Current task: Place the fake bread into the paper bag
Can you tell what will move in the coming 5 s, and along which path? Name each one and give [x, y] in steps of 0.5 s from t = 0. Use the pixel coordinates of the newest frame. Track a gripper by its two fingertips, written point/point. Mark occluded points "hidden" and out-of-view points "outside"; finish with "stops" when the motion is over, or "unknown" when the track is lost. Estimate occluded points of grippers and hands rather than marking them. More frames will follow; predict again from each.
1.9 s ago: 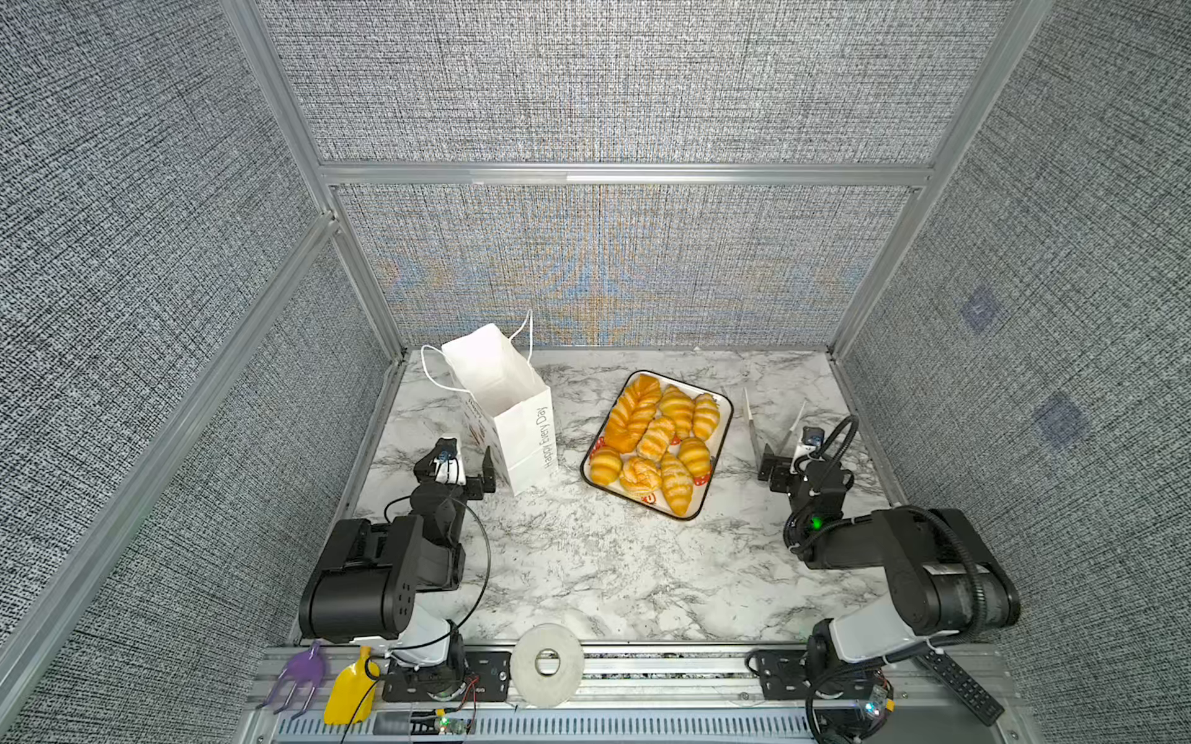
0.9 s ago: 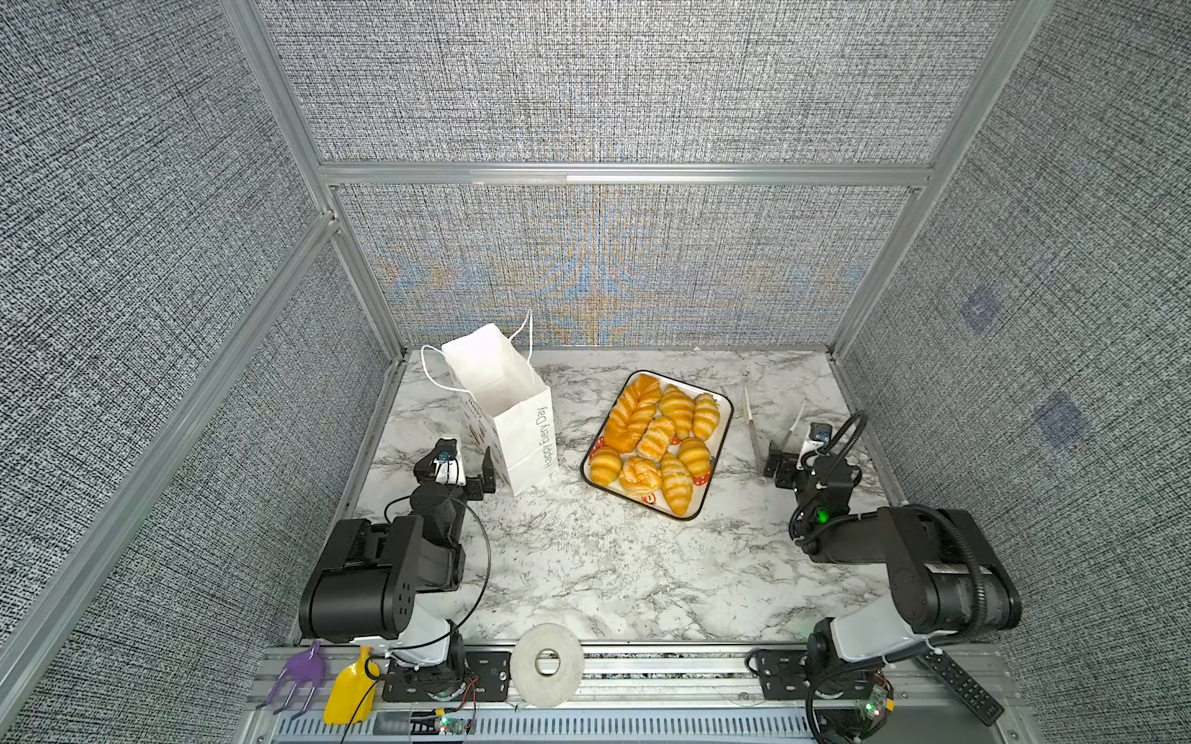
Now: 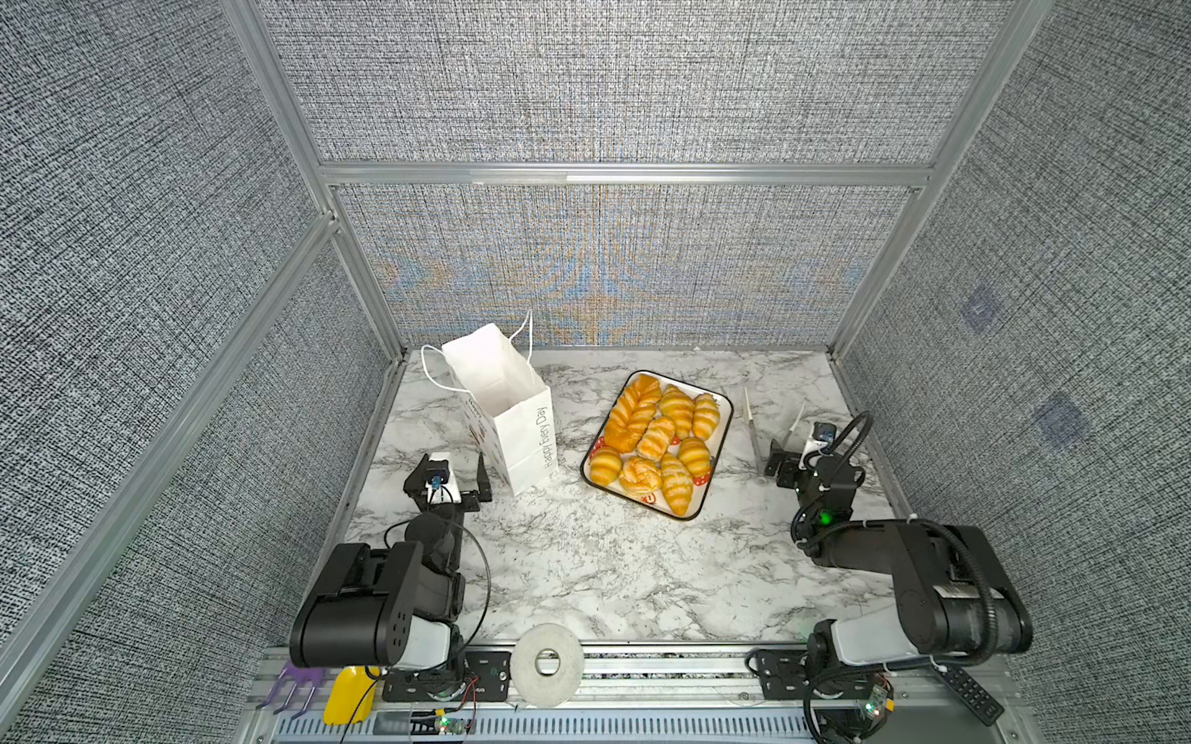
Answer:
left gripper: [426, 454]/[482, 452] [398, 447]/[461, 439] [380, 448]/[440, 429] [383, 400]/[441, 384] [444, 373]/[481, 366] [447, 378]/[467, 373] [452, 382]/[461, 379] [456, 387]/[464, 384] [450, 390]/[457, 388] stops
right gripper: [774, 439]/[826, 441] [794, 422]/[840, 429] [796, 395]/[833, 405] [775, 410]/[815, 421] [761, 425]/[805, 432] [754, 437]/[799, 443] [749, 447]/[797, 453] [744, 456]/[798, 465] [740, 451]/[798, 463] [737, 446]/[792, 459] [738, 445]/[789, 456]

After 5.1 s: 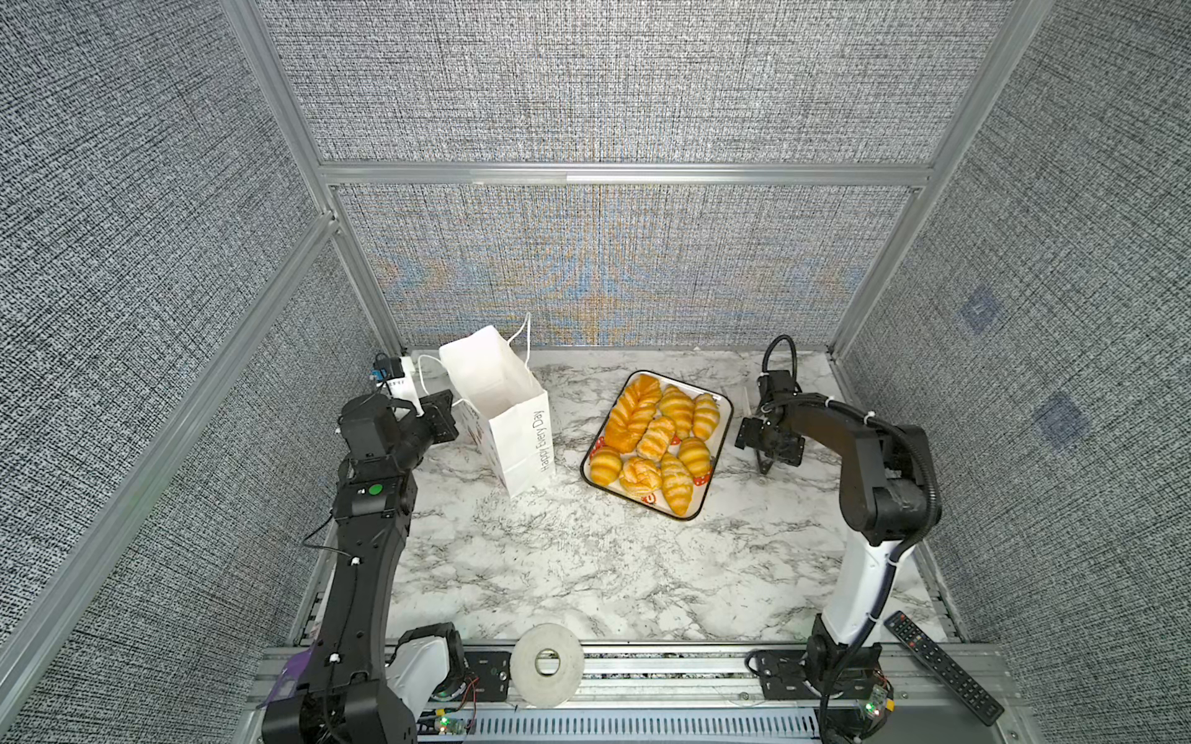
tongs with white slotted tips: [769, 435] [769, 435] [771, 437] [775, 441] [780, 442] [788, 437] [778, 428] [765, 418] [754, 417] [739, 420] [728, 423]
right gripper: [739, 445]/[789, 456] [743, 445]/[785, 454] [748, 448]/[783, 456] [755, 453]/[786, 460] [760, 455]/[792, 463] [766, 450]/[797, 457] [760, 443]/[791, 448] [752, 437]/[782, 439] [744, 436]/[772, 435] [732, 438]/[758, 433] [723, 440]/[748, 433]

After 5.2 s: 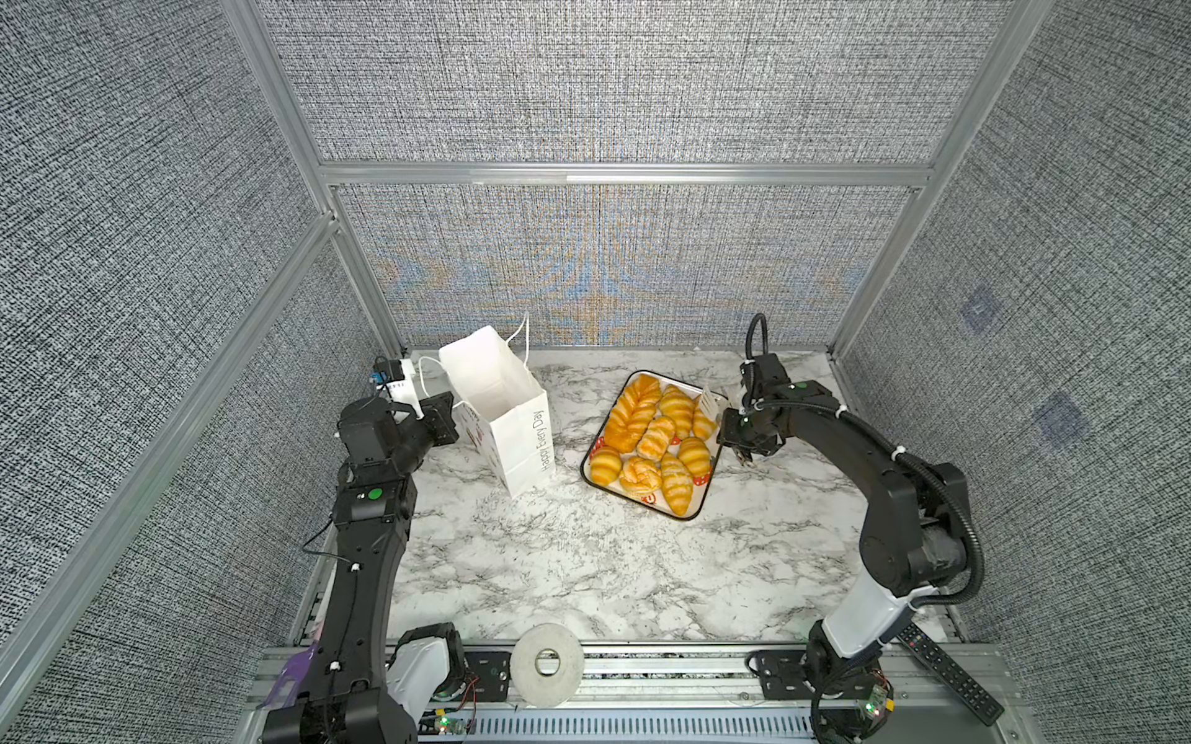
tongs with white slotted tips: [726, 424] [723, 426] [721, 426] [728, 415] [735, 391] [716, 375] [671, 364] [617, 366] [562, 373] [550, 382] [563, 394]
long striped bread roll: [705, 417] [705, 417] [705, 416] [708, 401] [710, 365] [679, 336] [624, 322] [565, 330] [508, 343] [502, 355] [515, 368]
right gripper: [720, 441]/[746, 433] [717, 443]/[743, 435] [716, 442]/[741, 435] [724, 433]/[744, 425] [729, 411]/[750, 404] [708, 395]/[731, 387] [665, 388]/[689, 378] [614, 391]/[638, 380] [563, 398]/[586, 385] [554, 403]/[574, 390] [566, 413]/[586, 399]

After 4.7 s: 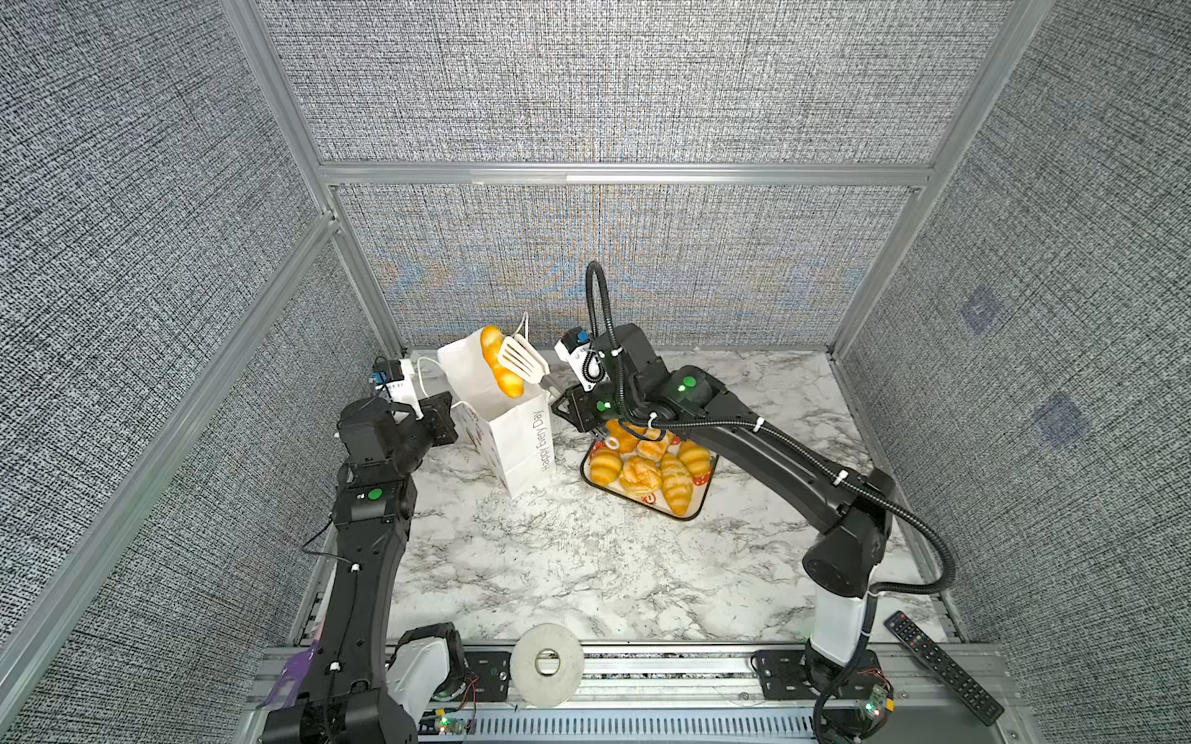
tongs with white slotted tips: [549, 387] [575, 400] [575, 402] [575, 404] [577, 404] [590, 396] [623, 378] [684, 382] [717, 422] [724, 450] [719, 462]
long striped bread roll: [502, 363] [527, 372] [526, 378] [525, 383] hidden hidden hidden hidden hidden hidden hidden
right gripper: [553, 407]/[573, 394] [577, 418]/[597, 404] [576, 422]/[597, 406] [575, 426]/[598, 407] [573, 428]/[602, 407] [584, 423]/[615, 403] [616, 407]/[648, 391] [673, 407]/[706, 397] [709, 441]/[739, 432] [718, 470]/[747, 459] [716, 481]/[741, 469]

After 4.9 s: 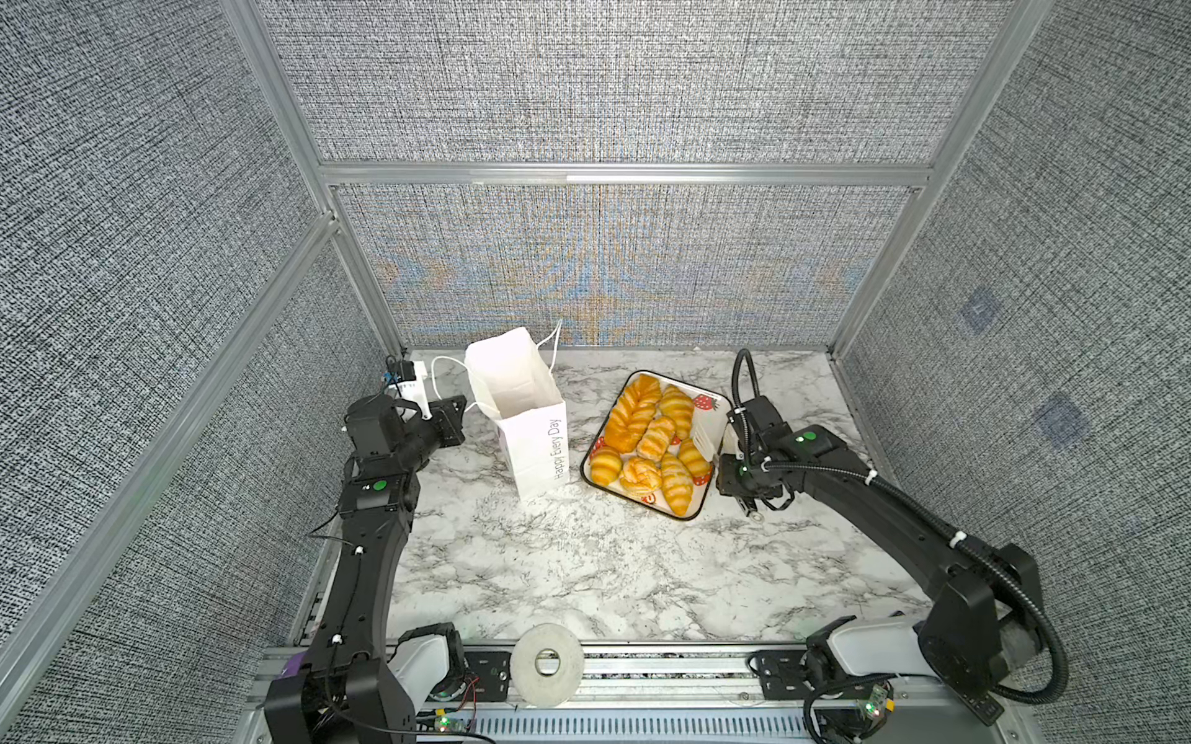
tongs with white slotted tips: [720, 461] [715, 465] [710, 468] [706, 469] [708, 469] [714, 464] [718, 443] [709, 407] [680, 385] [640, 374] [610, 380]
round striped bread bun: [694, 458] [694, 458] [694, 458] [694, 456] [694, 456] [697, 450] [696, 426] [680, 383] [641, 350] [594, 335] [563, 345]
right gripper: [718, 480]/[742, 469] [711, 483]/[737, 472] [708, 484]/[732, 472] [703, 484]/[729, 472] [705, 482]/[729, 472] [711, 477]/[733, 467] [713, 458]/[736, 448] [701, 427]/[726, 416] [670, 406]/[697, 395] [633, 400]/[661, 387] [605, 405]/[632, 392]

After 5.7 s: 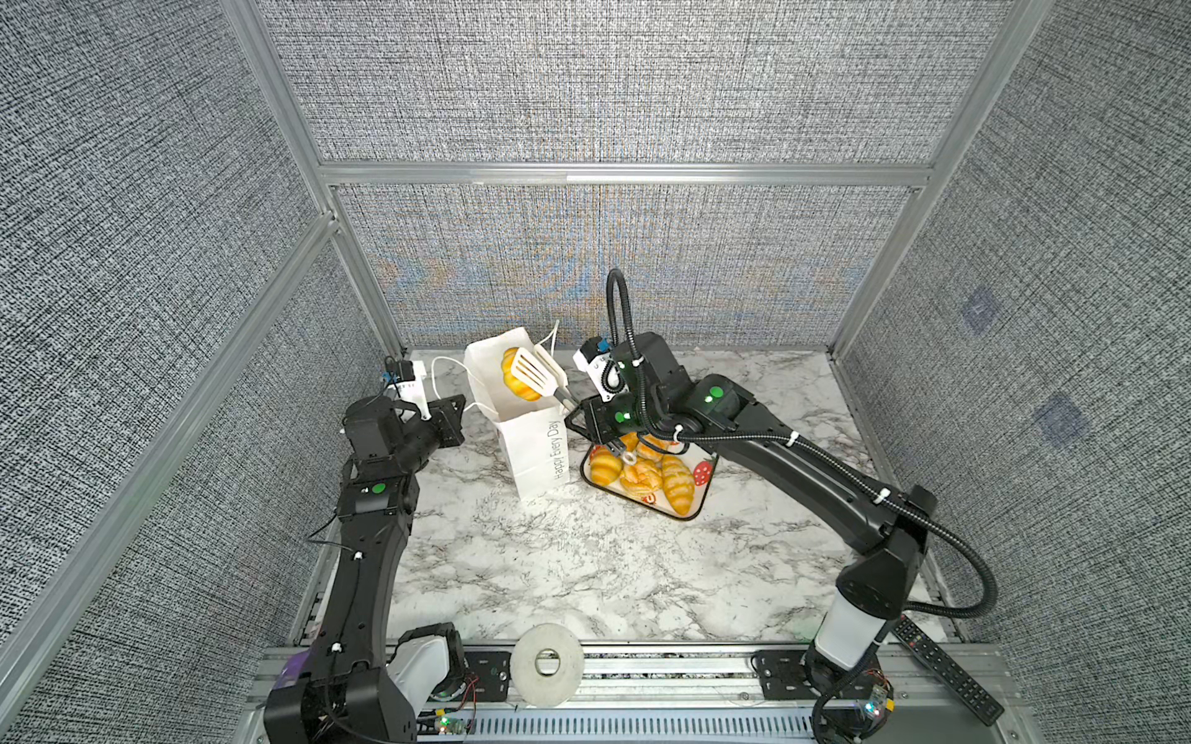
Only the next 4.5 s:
tongs with white slotted tips: [571, 400] [581, 407] [584, 407] [578, 406] [573, 402] [580, 391] [603, 376] [653, 376] [685, 420] [705, 454]
right gripper: [568, 420]/[594, 405] [575, 430]/[601, 415] [581, 432]/[607, 417] [575, 430]/[604, 412] [566, 424]/[597, 405] [572, 416]/[604, 398] [595, 404]/[629, 387] [644, 404]/[677, 389] [676, 445]/[709, 430] [694, 476]/[728, 461]

